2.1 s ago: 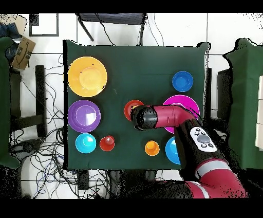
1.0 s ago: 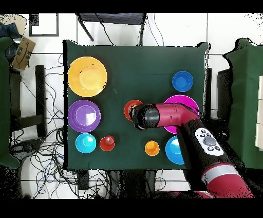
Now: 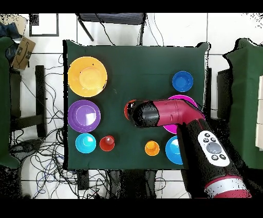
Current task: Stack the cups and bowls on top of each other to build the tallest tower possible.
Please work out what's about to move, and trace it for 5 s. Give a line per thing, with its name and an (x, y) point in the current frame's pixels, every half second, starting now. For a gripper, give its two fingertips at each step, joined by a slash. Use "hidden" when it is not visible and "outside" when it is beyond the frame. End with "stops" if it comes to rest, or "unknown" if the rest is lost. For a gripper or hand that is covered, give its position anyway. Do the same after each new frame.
gripper: (136, 105)/(144, 105) (134, 107)/(142, 107) (132, 107)/(140, 107) (130, 108)/(139, 108) (129, 108)/(137, 108) (126, 106)/(134, 106) (123, 100)/(132, 99) (123, 79)/(133, 79) (125, 61)/(134, 60) (137, 61)/(146, 60) (157, 64)/(166, 65)

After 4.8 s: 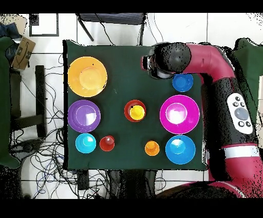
gripper: (151, 63)/(159, 63) (158, 67)/(167, 67) (154, 73)/(162, 73) (154, 73)/(162, 73) (160, 66)/(168, 66) (163, 65)/(171, 64) (165, 67)/(173, 66) (169, 68)/(176, 67) (173, 72)/(180, 72) (177, 83)/(185, 83) (175, 89)/(182, 89)

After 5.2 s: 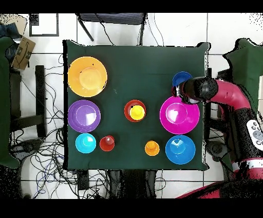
small dark blue bowl: (182, 82) (183, 85) (184, 84) (184, 83) (184, 83) (186, 83) (185, 81) (176, 73) (154, 67) (137, 73) (136, 81)
gripper: (174, 90)/(181, 90) (171, 93)/(178, 92) (174, 90)/(181, 89) (175, 89)/(182, 88) (173, 89)/(180, 88) (178, 84)/(178, 84) (177, 84)/(177, 84) (170, 78)/(170, 78) (143, 69)/(143, 69) (122, 75)/(122, 75) (126, 83)/(126, 83)

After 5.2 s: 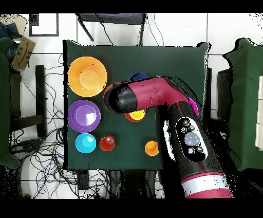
small dark blue bowl: (139, 85) (141, 86) (142, 88) (143, 91) (142, 100) (142, 107) (140, 109) (139, 105) (137, 104) (138, 108) (143, 112)
gripper: (129, 85)/(129, 85) (132, 87)/(132, 87) (133, 87)/(133, 87) (132, 91)/(132, 91) (132, 100)/(132, 100) (132, 107)/(132, 107) (131, 110)/(131, 110) (129, 104)/(129, 104) (126, 104)/(126, 104) (128, 108)/(128, 108) (132, 112)/(132, 112)

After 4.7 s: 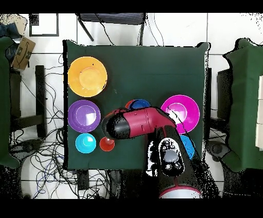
small dark blue bowl: (139, 110) (143, 112) (143, 111) (143, 110) (143, 110) (142, 111) (141, 111) (140, 111) (139, 112) (141, 113) (144, 113)

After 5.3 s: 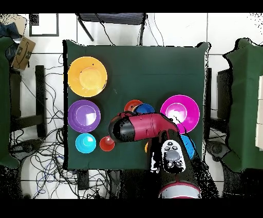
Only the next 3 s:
small dark blue bowl: (144, 114) (143, 115) (141, 115) (136, 115) (133, 114) stops
gripper: (134, 114)/(134, 114) (133, 116)/(133, 116) (130, 116)/(130, 116) (125, 116)/(125, 116) (122, 117)/(122, 117) (125, 116)/(125, 116) (122, 115)/(128, 115)

